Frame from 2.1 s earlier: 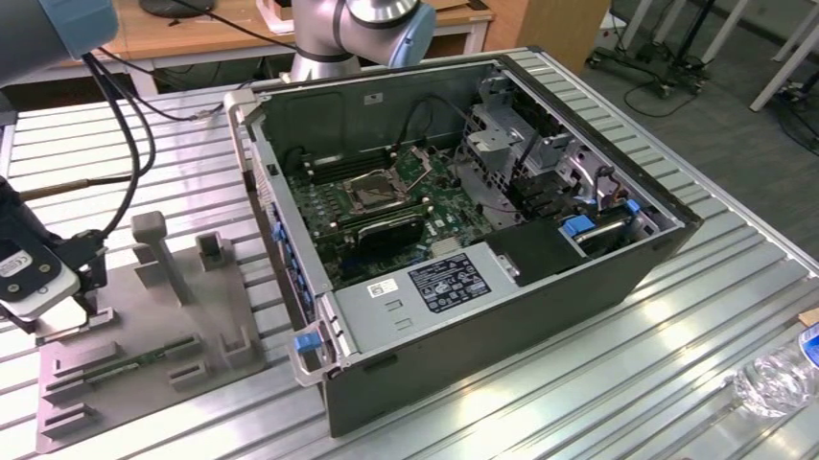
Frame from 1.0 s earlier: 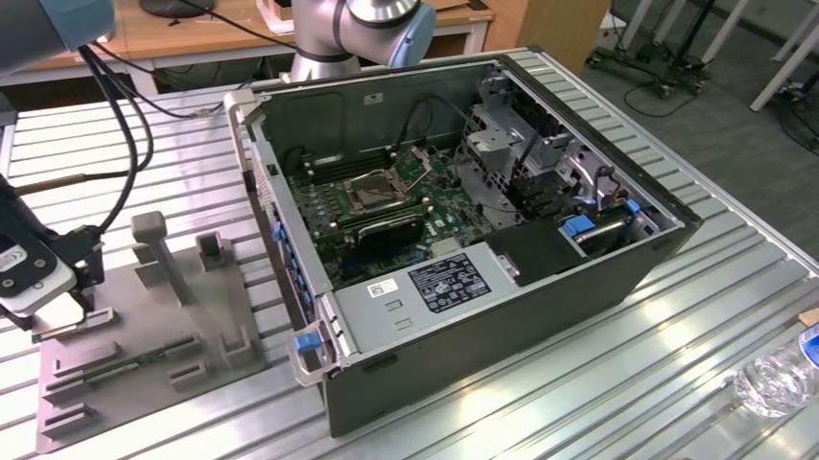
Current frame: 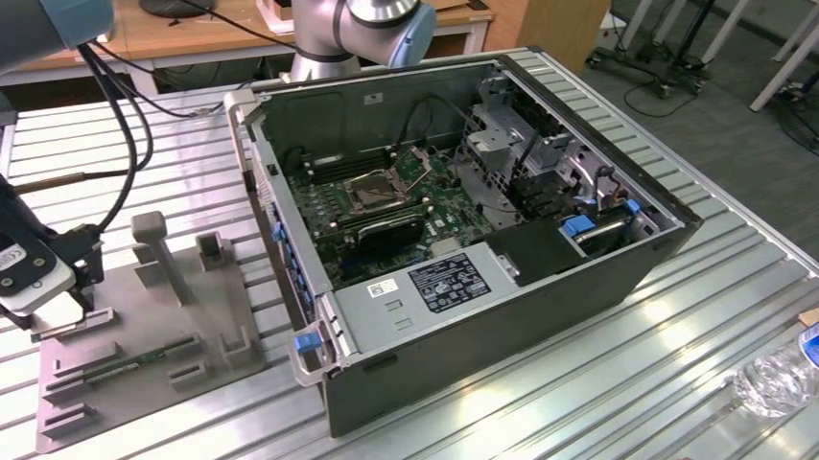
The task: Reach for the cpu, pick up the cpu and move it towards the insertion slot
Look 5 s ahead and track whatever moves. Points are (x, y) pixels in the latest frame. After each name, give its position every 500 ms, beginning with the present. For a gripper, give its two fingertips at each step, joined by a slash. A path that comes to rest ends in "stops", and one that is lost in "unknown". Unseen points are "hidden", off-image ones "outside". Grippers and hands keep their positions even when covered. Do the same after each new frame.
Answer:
slim green circuit module: (60, 330) (57, 328) (54, 326) (51, 324) (50, 323) (50, 323) (48, 321) stops
gripper: (105, 318)/(56, 334) (103, 316)/(54, 333) (101, 314)/(52, 331) (98, 312)/(49, 329) (98, 312)/(49, 328) (98, 312)/(48, 328) (97, 310)/(47, 327) stops

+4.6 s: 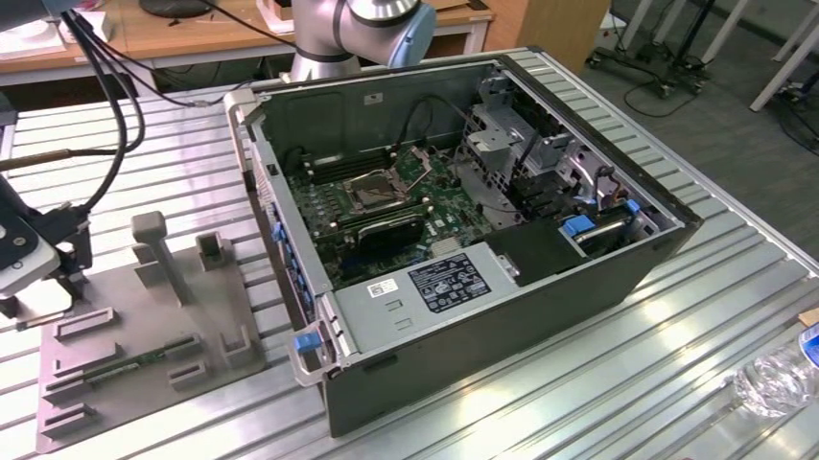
slim green circuit module: (45, 318) (44, 318) (42, 317) (41, 316) (40, 316) (39, 315) (38, 314) (37, 313) (35, 311) stops

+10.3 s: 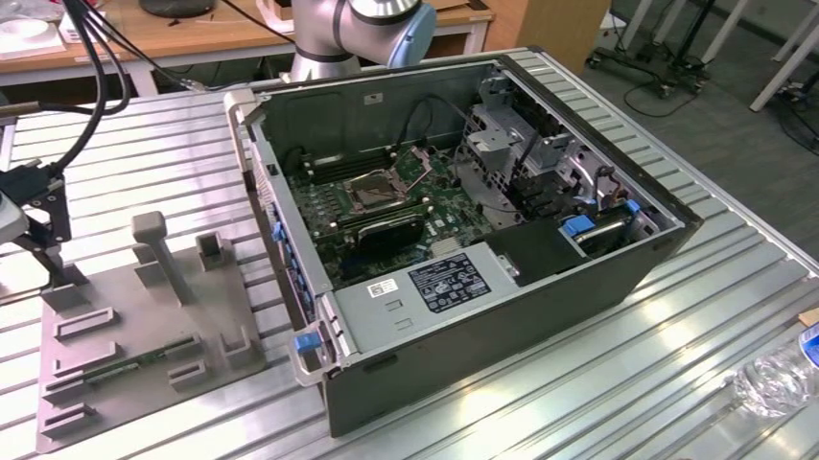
slim green circuit module: (19, 296) (18, 295) (17, 294) (16, 294) (15, 293) (14, 291) (11, 288) stops

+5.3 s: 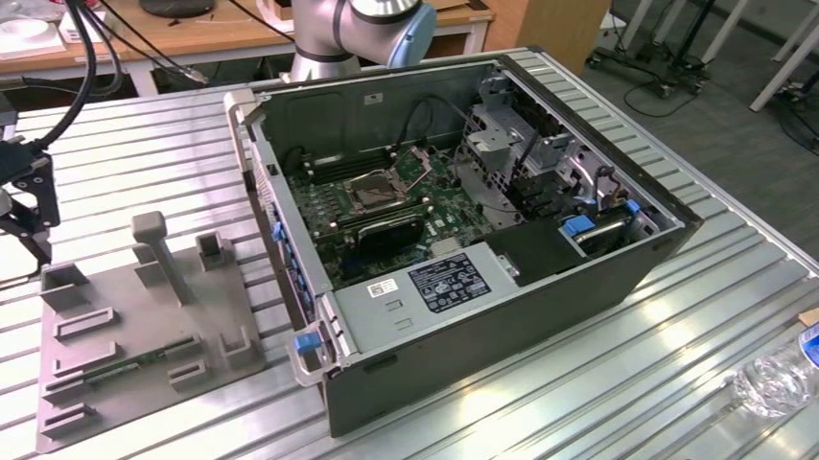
slim green circuit module: (6, 284) (4, 280) (3, 279) (3, 279) (2, 276) (1, 272) (0, 268) (0, 266) stops
gripper: (65, 279)/(7, 296) (62, 276)/(4, 293) (61, 274)/(2, 292) (61, 274)/(2, 292) (60, 274)/(1, 291) (57, 270)/outside (52, 266)/outside (48, 262)/outside stops

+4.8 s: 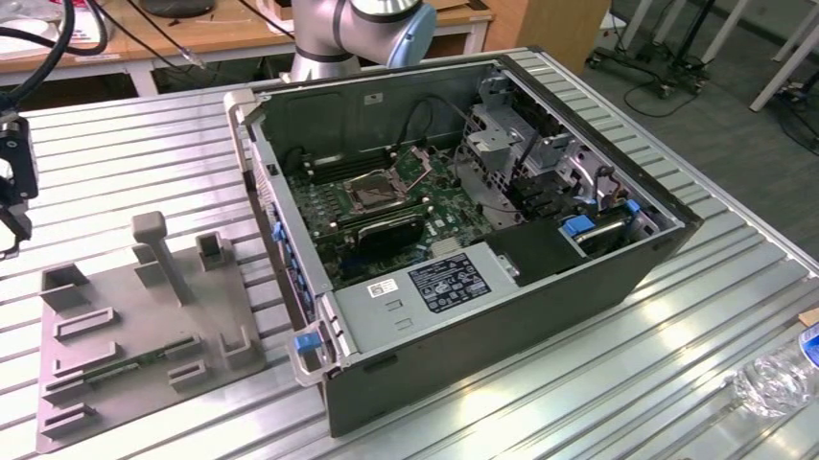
slim green circuit module: (0, 261) (0, 259) (1, 257) (4, 256) (3, 255) (3, 254) (3, 253) (5, 252) (12, 250) (19, 249) (26, 247)
gripper: (46, 259)/outside (50, 258)/outside (57, 256)/outside (62, 254)/(1, 272) (63, 254)/(2, 271) (62, 253)/(1, 270) (61, 252)/outside (62, 252)/(1, 269) (69, 250)/(8, 267) (75, 248)/(15, 265) (81, 246)/(22, 263)

